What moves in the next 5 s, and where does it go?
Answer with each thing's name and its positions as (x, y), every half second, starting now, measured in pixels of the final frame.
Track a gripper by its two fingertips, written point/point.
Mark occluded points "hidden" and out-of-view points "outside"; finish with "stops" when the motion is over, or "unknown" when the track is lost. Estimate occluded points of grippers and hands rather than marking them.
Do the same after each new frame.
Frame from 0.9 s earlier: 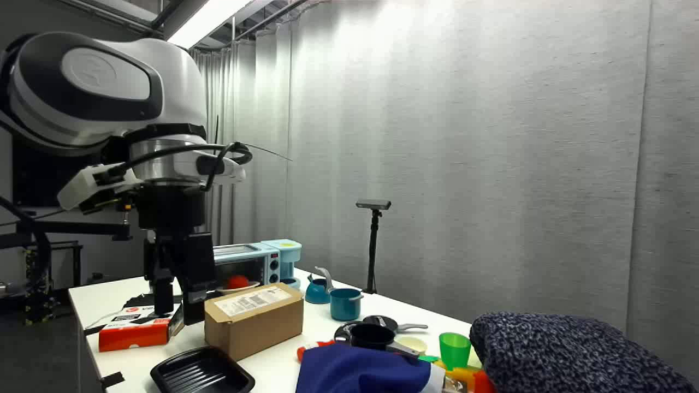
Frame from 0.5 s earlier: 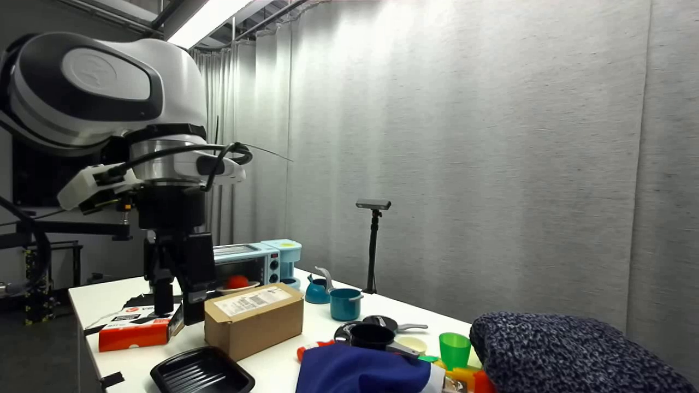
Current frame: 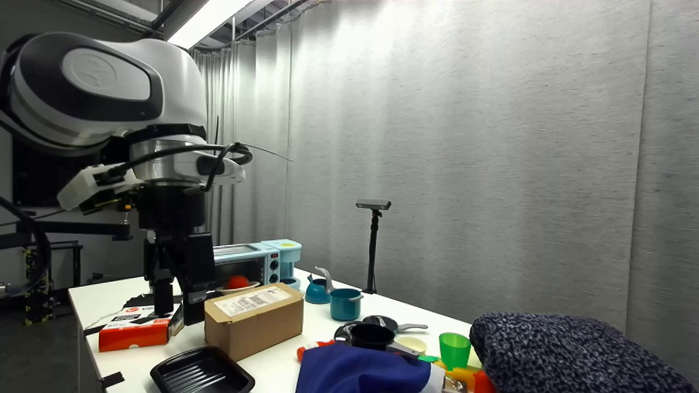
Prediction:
robot gripper: (164, 313)/(194, 323) (176, 303)/(206, 315) (227, 302)/(257, 317) (250, 301)/(281, 317) (255, 308)/(288, 322) (263, 323)/(298, 333) (270, 335)/(307, 343) (273, 334)/(308, 341) (294, 336)/(326, 345) (307, 353)/(341, 360) (313, 361)/(343, 366)

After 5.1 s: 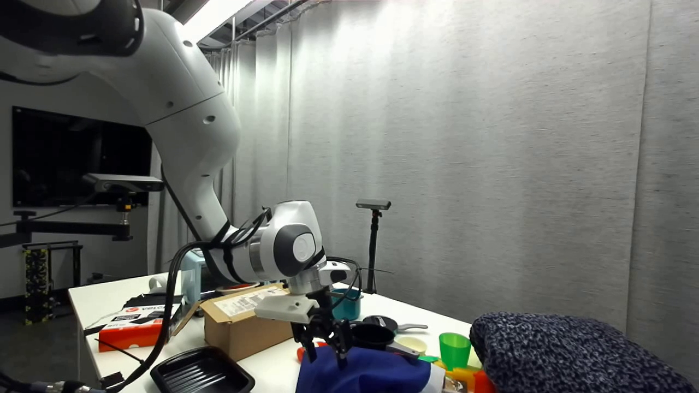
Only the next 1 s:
robot gripper: (313, 361)/(343, 367) (322, 369)/(331, 371) (308, 368)/(313, 369)

